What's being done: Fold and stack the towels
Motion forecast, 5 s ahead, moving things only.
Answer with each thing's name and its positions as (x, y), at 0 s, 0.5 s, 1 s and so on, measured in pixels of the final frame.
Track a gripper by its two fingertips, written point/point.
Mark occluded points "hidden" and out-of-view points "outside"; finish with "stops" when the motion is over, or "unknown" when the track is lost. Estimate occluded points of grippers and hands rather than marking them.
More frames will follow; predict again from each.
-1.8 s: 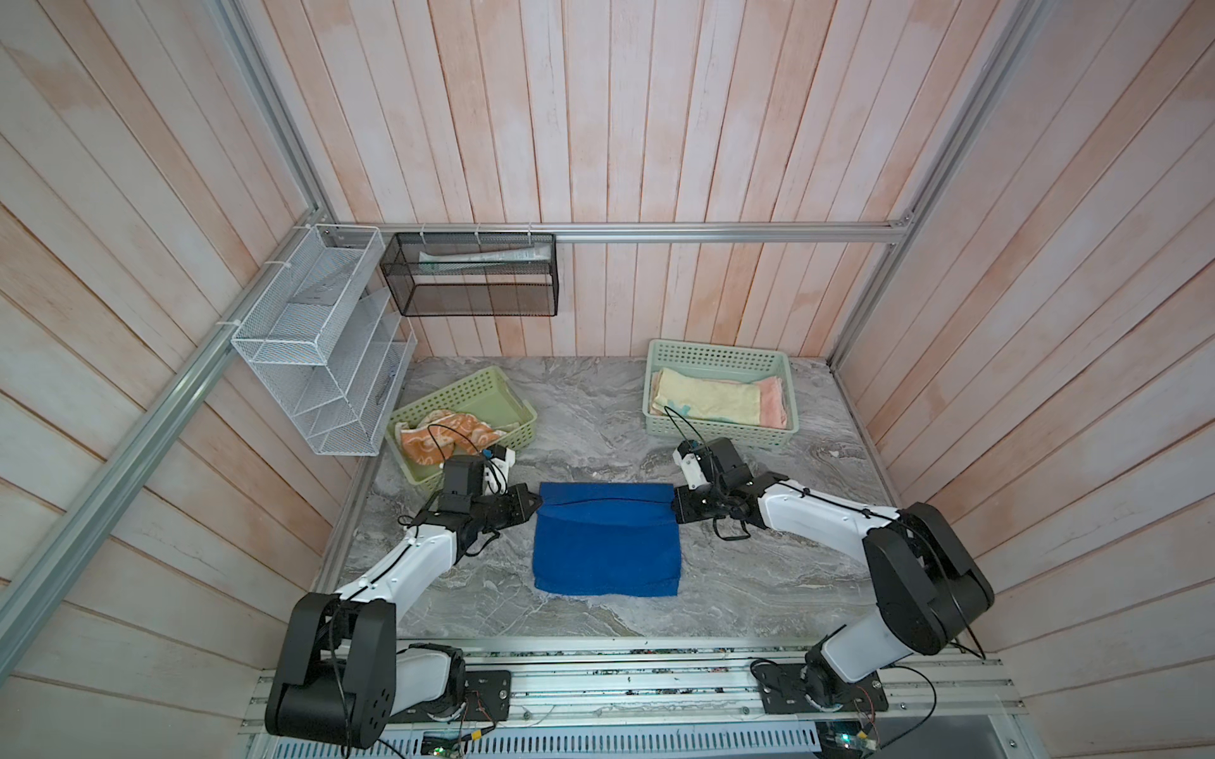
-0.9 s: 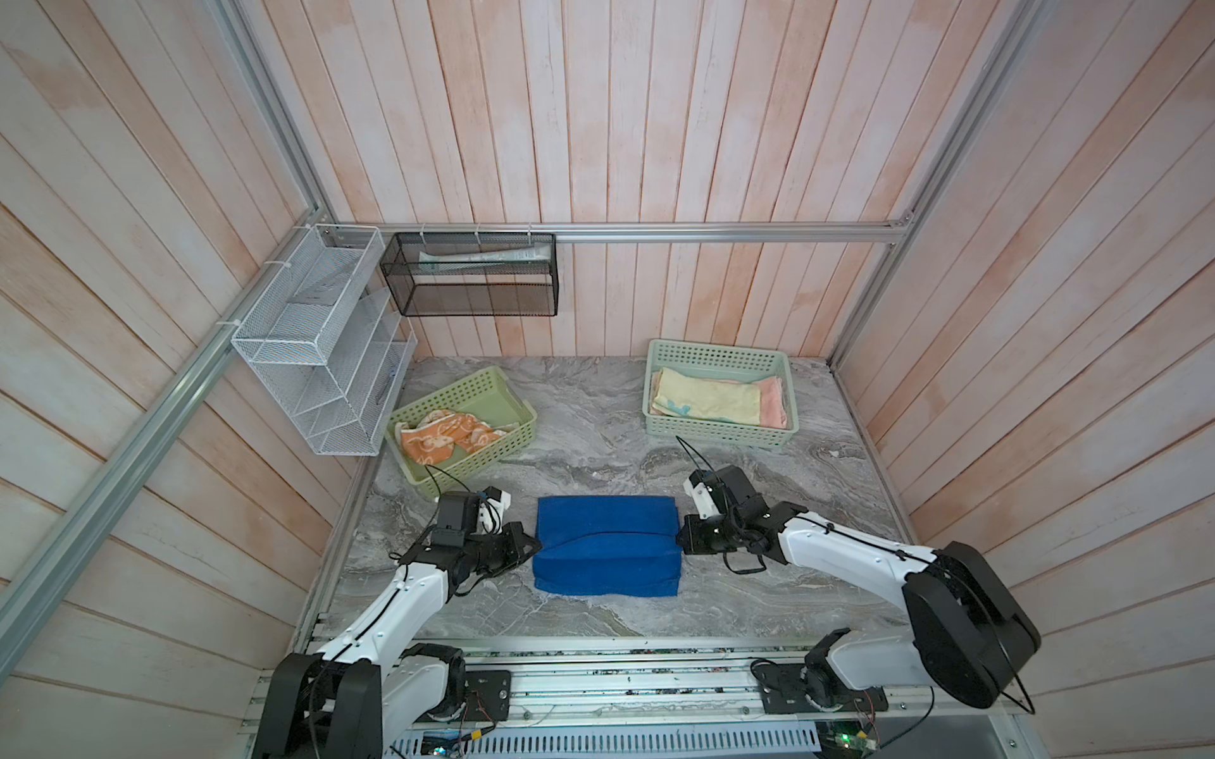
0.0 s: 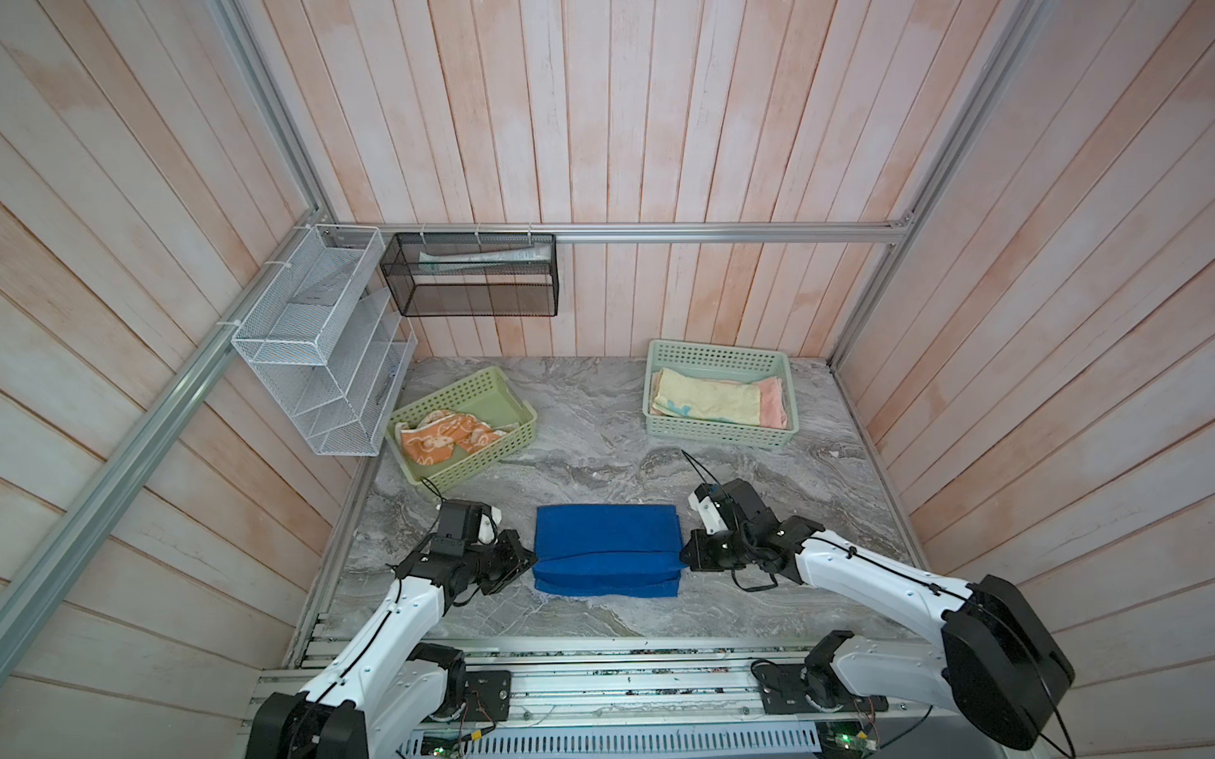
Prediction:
blue towel: (607, 550) (607, 551) (607, 552) (607, 552) (594, 540) (609, 463) (621, 459) (629, 476) (633, 470) (637, 424) (654, 436)
pale mint plastic basket: (720, 393) (720, 393) (720, 393) (720, 393) (720, 393) (720, 393) (707, 411) (695, 431) (698, 440) stops
left gripper: (535, 554)/(535, 560) (547, 551)/(548, 559) (558, 547)/(561, 558) (566, 542)/(568, 550) (562, 539)/(566, 551) (549, 530)/(555, 545) (546, 529)/(551, 545) (546, 529)/(551, 544) (551, 518)/(554, 533) stops
right gripper: (681, 552)/(681, 558) (672, 555)/(670, 563) (662, 557)/(659, 568) (652, 549)/(649, 557) (625, 515)/(625, 522) (622, 423)/(622, 431) (635, 423)/(636, 431) (646, 439)/(648, 447) (642, 412)/(644, 420) (648, 380)/(650, 388) (680, 404)/(680, 411)

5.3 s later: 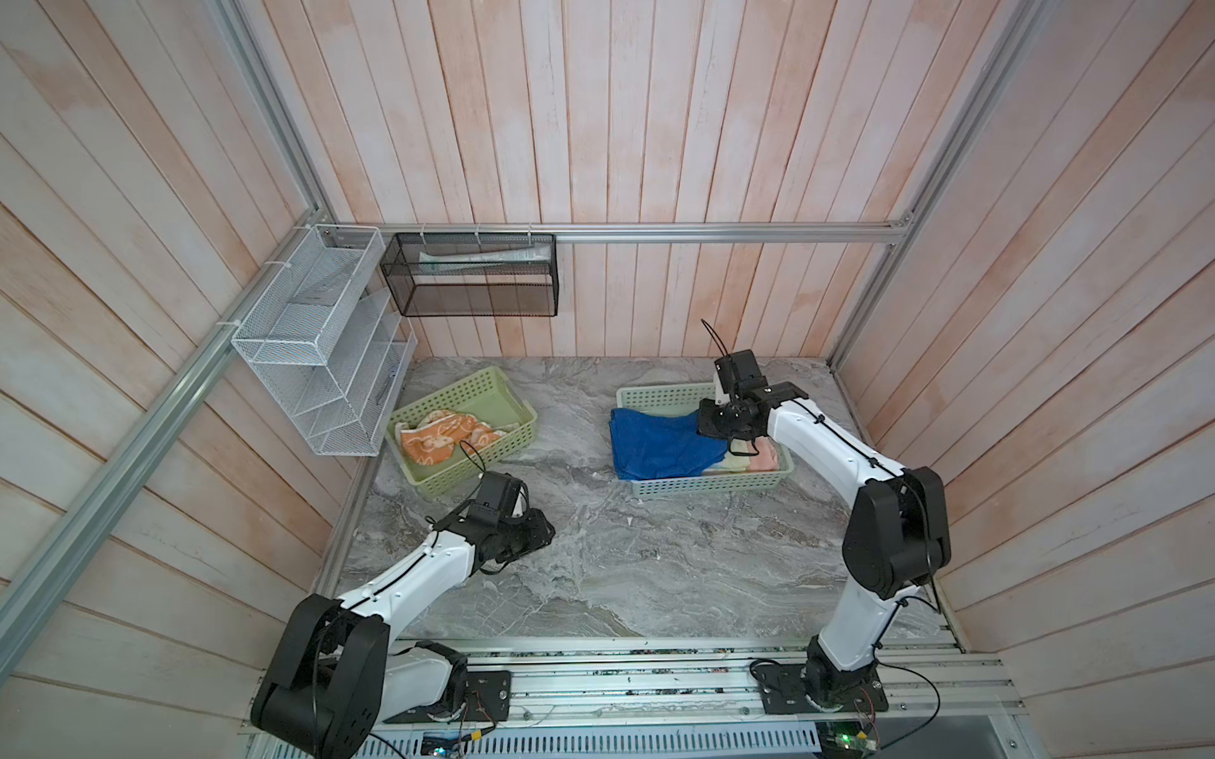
blue towel: (664, 444) (672, 444) (678, 444) (683, 446) (689, 446) (695, 446) (695, 446) (693, 440) (692, 433) (689, 418) (687, 400)
orange rabbit-print towel: (446, 436) (446, 436) (446, 436) (446, 436) (446, 436) (446, 436) (446, 436) (446, 436) (446, 436) (503, 416) (586, 416)
pale mint plastic basket: (702, 438) (702, 438) (702, 438) (702, 438) (702, 438) (702, 438) (702, 438) (702, 431) (701, 424) (698, 409) (695, 392)
left gripper: (551, 520)/(554, 535) (551, 520)/(556, 533) (551, 520)/(556, 533) (551, 520)/(556, 533) (552, 518)/(558, 531) (556, 491)/(564, 505) (494, 395)/(503, 416) (479, 401)/(488, 415) (465, 407)/(473, 414) (497, 384)/(503, 388) (548, 370)/(552, 378)
right gripper: (699, 417)/(699, 425) (708, 425)/(708, 433) (714, 425)/(714, 433) (718, 427)/(718, 435) (727, 425)/(727, 433) (756, 397)/(754, 417) (693, 444)/(693, 463) (692, 456)/(692, 471) (691, 468)/(691, 479) (695, 448)/(696, 459) (693, 428)/(696, 442)

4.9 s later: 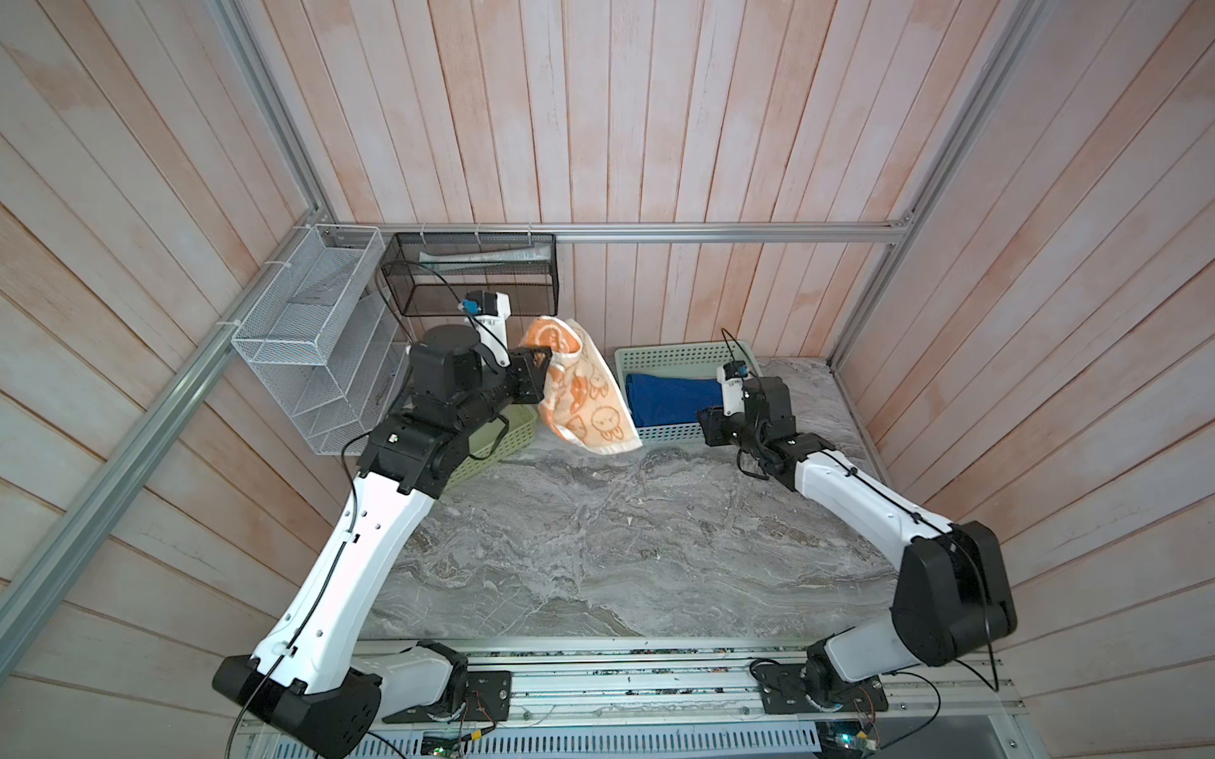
orange rabbit-print towel: (579, 389) (615, 522) (615, 522) (615, 522) (616, 515) (627, 490) (644, 455) (617, 474) (591, 473) (596, 457) (584, 452)
left gripper: (547, 349)/(551, 355) (551, 454)/(556, 472) (558, 526)/(564, 542) (570, 541)/(573, 551) (573, 519)/(575, 526) (571, 460)/(574, 466) (571, 385)/(575, 391) (552, 362)/(556, 370) (537, 386)/(540, 393) (524, 387)/(527, 393) (487, 384)/(491, 392)
right gripper: (701, 416)/(702, 429) (663, 476)/(670, 493) (658, 527)/(656, 544) (658, 547)/(657, 558) (662, 535)/(662, 542) (697, 465)/(696, 471) (750, 366)/(748, 374) (699, 370)/(697, 378) (642, 382)/(642, 389) (665, 383)/(663, 389) (680, 387)/(677, 394)

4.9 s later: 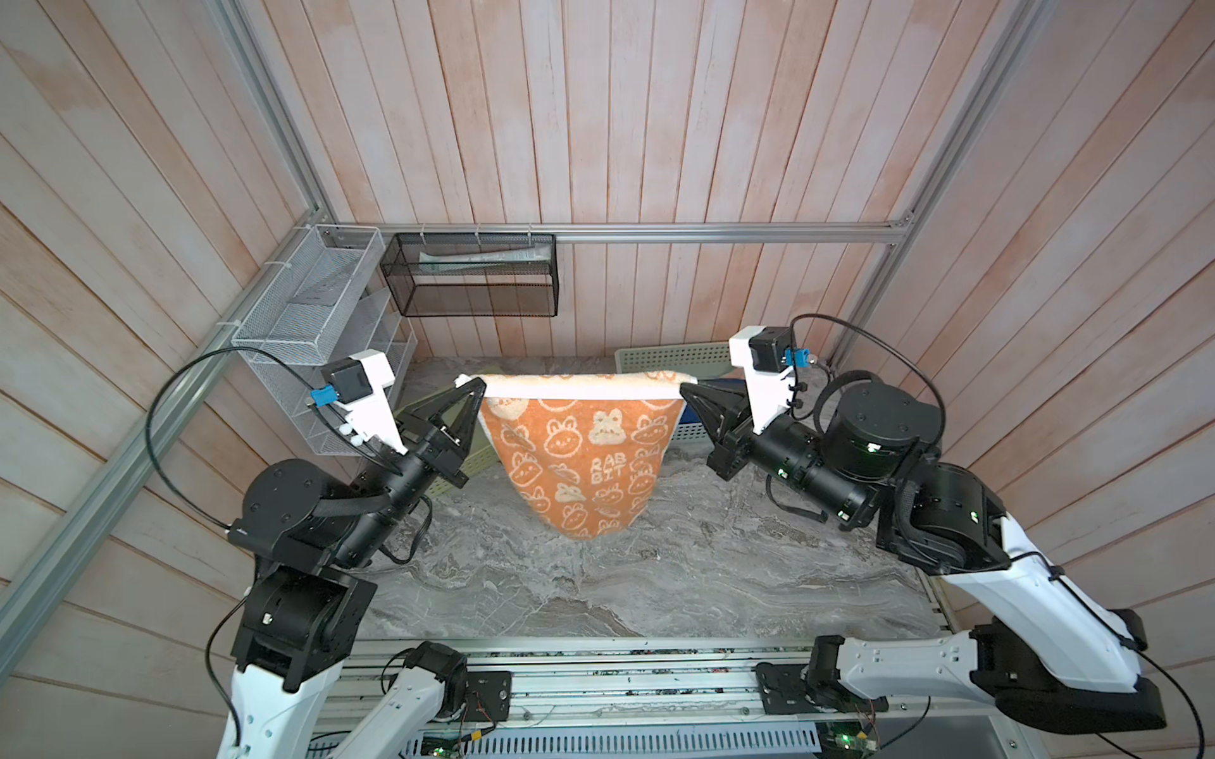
orange rabbit-print towel: (581, 446) (595, 478) (609, 510) (614, 508) (618, 506) (619, 514) (615, 536) (608, 528) (603, 515) stops
left gripper: (480, 379)/(484, 387) (513, 402)/(516, 410) (545, 425)/(549, 433) (559, 439)/(563, 446) (574, 453)/(576, 460) (579, 472)/(581, 480) (570, 501)/(571, 509) (554, 453)/(556, 461) (548, 437)/(549, 444) (549, 475)/(551, 483) (550, 514)/(552, 522)
right gripper: (683, 383)/(680, 391) (666, 401)/(664, 409) (649, 419)/(649, 427) (654, 428)/(654, 436) (658, 437)/(658, 444) (658, 455)/(658, 462) (652, 486)/(652, 494) (646, 446)/(646, 453) (644, 430)/(644, 437) (646, 464)/(646, 471) (647, 498)/(647, 504)

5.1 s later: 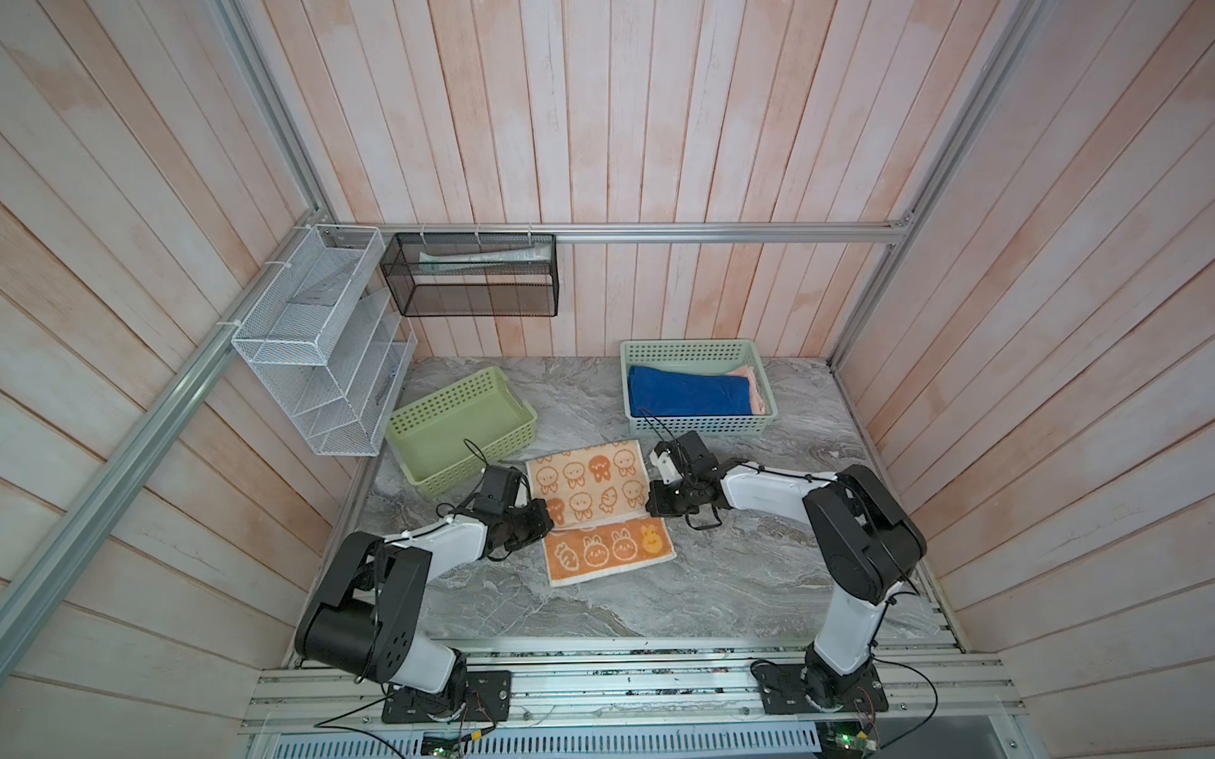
orange rabbit-print towel: (600, 512) (599, 513) (598, 514) (598, 514) (598, 514) (603, 523) (614, 545) (615, 546) (615, 546) (615, 545) (615, 509)
left gripper: (551, 522)/(552, 529) (551, 536)/(553, 542) (552, 549)/(554, 555) (551, 551)/(553, 557) (549, 550)/(551, 557) (555, 544)/(557, 553) (567, 571)/(569, 579) (558, 509)/(562, 518) (562, 484)/(566, 491) (562, 482)/(564, 488) (558, 452)/(558, 457)
right gripper: (647, 505)/(647, 510) (652, 518)/(652, 523) (656, 531)/(656, 536) (659, 535)/(659, 540) (658, 533)/(656, 542) (656, 526)/(653, 538) (667, 567)/(665, 574) (670, 516)/(666, 525) (664, 488)/(663, 495) (664, 484)/(664, 490) (672, 454)/(672, 459)

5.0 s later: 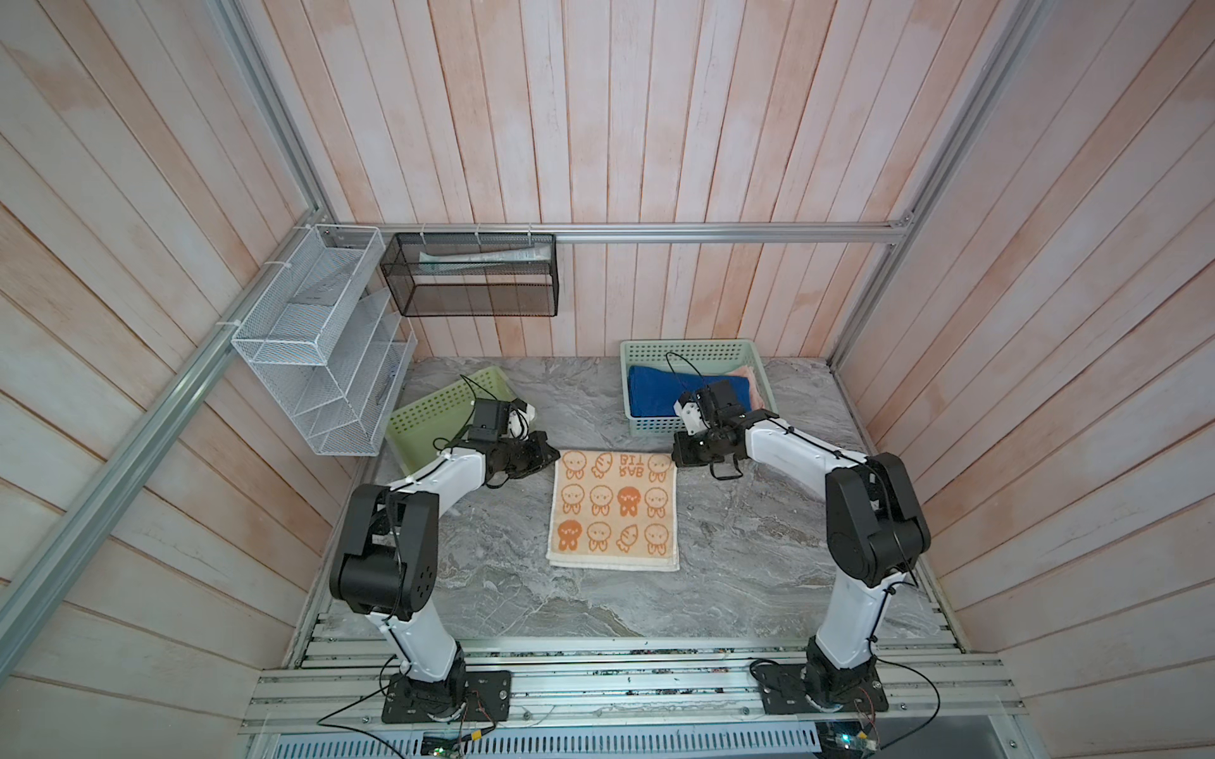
orange rabbit-print towel: (615, 509) (614, 507) (613, 513) (613, 517) (613, 522) (613, 522) (607, 521) (595, 503) (595, 432) (657, 381) (680, 376)
left gripper: (558, 452)/(558, 457) (555, 463)/(555, 469) (554, 489)/(554, 494) (550, 499)/(550, 505) (548, 518)/(549, 526) (556, 510)/(558, 520) (559, 521)/(562, 529) (550, 530)/(555, 542) (534, 520)/(538, 533) (535, 501)/(539, 512) (535, 497)/(539, 509)
right gripper: (672, 454)/(672, 459) (675, 463)/(675, 469) (672, 487)/(672, 492) (672, 495)/(672, 501) (671, 517)/(669, 525) (666, 522)/(664, 531) (649, 517)/(647, 524) (639, 487)/(637, 494) (626, 410)/(627, 417) (697, 381)/(697, 389) (716, 368)/(716, 376)

